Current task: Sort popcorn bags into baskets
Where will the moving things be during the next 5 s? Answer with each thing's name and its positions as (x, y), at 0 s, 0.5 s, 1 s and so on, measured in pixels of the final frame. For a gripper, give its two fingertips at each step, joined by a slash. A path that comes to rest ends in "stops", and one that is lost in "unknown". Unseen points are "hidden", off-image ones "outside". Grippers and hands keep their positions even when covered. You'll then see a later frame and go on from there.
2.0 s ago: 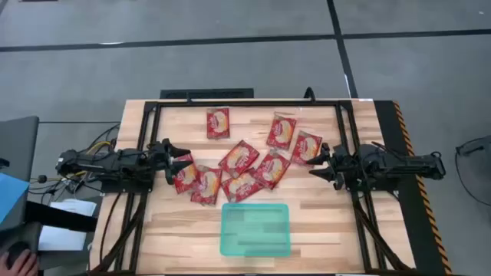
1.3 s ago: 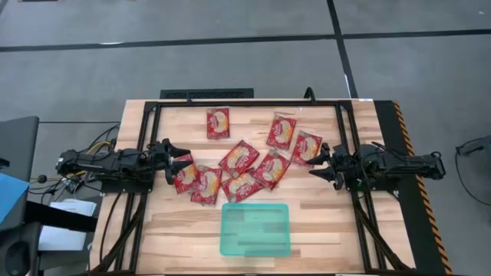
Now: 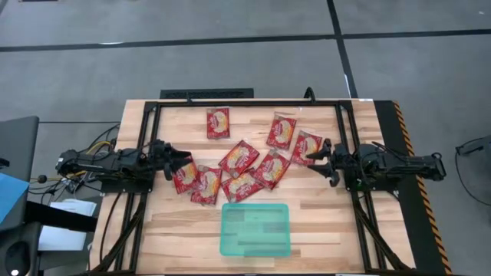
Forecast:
red popcorn bag: (306, 149) (306, 149) (306, 149) (306, 149) (306, 148) (305, 147) (304, 146) (293, 165) (282, 183) (271, 212) (248, 221)
robot's left gripper: (191, 153)/(192, 159) (184, 139)/(185, 139) (183, 134)/(182, 133) (184, 128)/(183, 126) (187, 132)/(186, 130) (187, 132)/(187, 131) (187, 133)/(187, 131) (186, 132)/(187, 131) (187, 133)/(187, 131) (190, 139)/(191, 139) (191, 143)/(193, 144)
robot's right gripper: (307, 166)/(306, 156) (308, 155)/(307, 147) (313, 131)/(316, 129) (307, 136)/(309, 135) (322, 146)/(329, 145) (307, 149)/(322, 152) (307, 151)/(311, 152) (302, 148)/(302, 148) (286, 174)/(287, 174) (277, 215)/(278, 215) (254, 223)/(255, 223)

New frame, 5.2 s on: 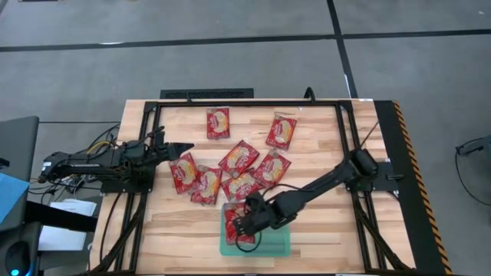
red popcorn bag: (271, 169) (271, 169) (271, 169) (271, 169) (271, 169) (271, 169) (269, 166) (269, 166) (269, 175) (268, 206) (267, 225)
robot's left gripper: (191, 144)/(193, 144) (191, 144)/(193, 145) (192, 147)/(194, 147) (192, 149)/(194, 150) stops
robot's right gripper: (246, 224)/(247, 223) (248, 221)/(250, 221) (239, 222)/(248, 219) (275, 175)/(287, 172) (270, 178)/(283, 180) (272, 173)/(284, 178) (275, 171)/(279, 173) (278, 170)/(278, 170) (269, 180)/(269, 180) (274, 219)/(274, 219) (274, 237)/(275, 236)

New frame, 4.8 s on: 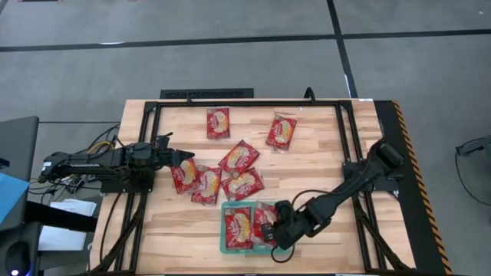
red popcorn bag: (282, 132) (282, 132) (282, 132) (282, 132) (281, 132) (279, 131) (277, 129) (270, 145) (256, 176) (243, 206) (234, 217)
robot's right gripper: (273, 234)/(273, 234) (273, 233)/(274, 233) (271, 232)/(278, 230) (286, 172)/(297, 171) (280, 136)/(296, 137) (277, 139)/(292, 141) (276, 141)/(283, 143) (278, 139)/(278, 139) (266, 167)/(266, 167) (249, 214)/(250, 213) (238, 226)/(239, 226)

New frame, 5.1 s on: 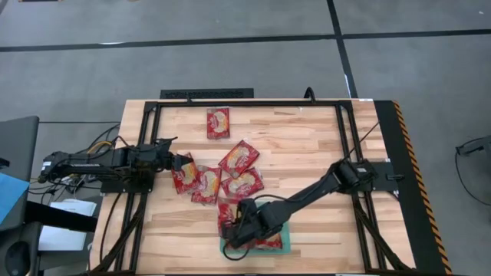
robot's left gripper: (188, 158)/(193, 160) (188, 158)/(193, 159) (188, 157)/(193, 159) (188, 156)/(193, 158) (188, 156)/(193, 158) (188, 156)/(193, 158) (188, 156)/(193, 158) (188, 156)/(193, 158) (188, 156)/(193, 158) (183, 165)/(188, 168) (173, 162)/(181, 165)
robot's right gripper: (238, 228)/(239, 227) (244, 230)/(247, 229) (236, 225)/(246, 222) (238, 215)/(246, 213) (239, 214)/(242, 213) (241, 222)/(244, 220) (240, 207)/(242, 206) (240, 212)/(241, 211) (239, 215)/(240, 215) (219, 194)/(224, 190) (209, 170)/(219, 164)

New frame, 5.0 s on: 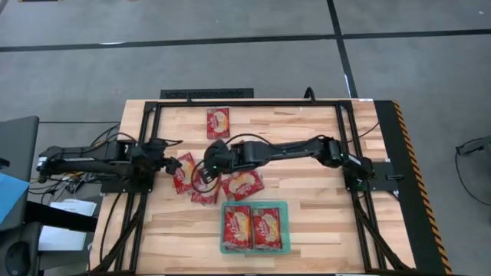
red popcorn bag: (184, 173) (184, 173) (185, 173) (193, 171) (198, 171) (200, 171) (200, 172) (201, 172) (203, 172) (226, 164) (247, 208)
robot's left gripper: (173, 163)/(181, 166) (170, 173)/(180, 175) (170, 175)/(180, 175) (182, 173)/(191, 172) (186, 173)/(195, 173) (190, 173)/(199, 173) (192, 173)/(201, 172) (193, 172)/(201, 172) (196, 172)/(203, 174) (197, 165)/(201, 166) (195, 164)/(198, 165)
robot's right gripper: (208, 170)/(217, 164) (208, 172)/(216, 167) (209, 176)/(216, 170) (207, 169)/(214, 163) (209, 164)/(218, 160) (209, 161)/(218, 158) (206, 166)/(214, 163) (200, 170)/(203, 169) (204, 163)/(204, 163) (224, 148)/(225, 148) (253, 204)/(255, 204)

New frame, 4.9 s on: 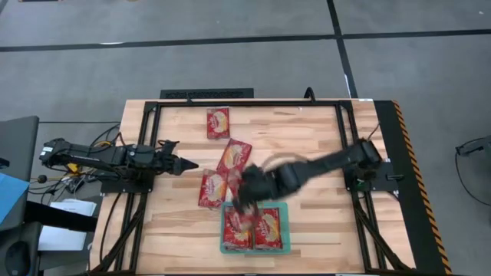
red popcorn bag: (244, 206) (258, 217) (263, 223) stops
red popcorn bag: (213, 189) (213, 189) (213, 189) (213, 189) (213, 189) (213, 189) (213, 189) (216, 190) (217, 193) (219, 181) (221, 176)
red popcorn bag: (234, 157) (234, 157) (234, 157) (234, 157) (234, 157) (234, 157) (234, 157) (234, 157) (234, 157) (238, 150) (240, 148)
robot's left gripper: (195, 164)/(198, 165) (194, 165)/(197, 167) (194, 165)/(197, 167) (193, 164)/(197, 166) (193, 164)/(197, 165) (191, 173)/(197, 175) (197, 181)/(205, 183) (205, 184)/(211, 186) (208, 185)/(209, 185) (214, 173)/(214, 173) (216, 164)/(216, 164)
robot's right gripper: (246, 194)/(247, 193) (259, 217)/(260, 216) (267, 215)/(268, 215) (265, 219)/(267, 218) (267, 226)/(273, 222) (275, 208)/(282, 205) (270, 204)/(277, 200) (269, 200)/(276, 196) (267, 193)/(273, 190) (254, 178)/(261, 175) (240, 175)/(247, 172)

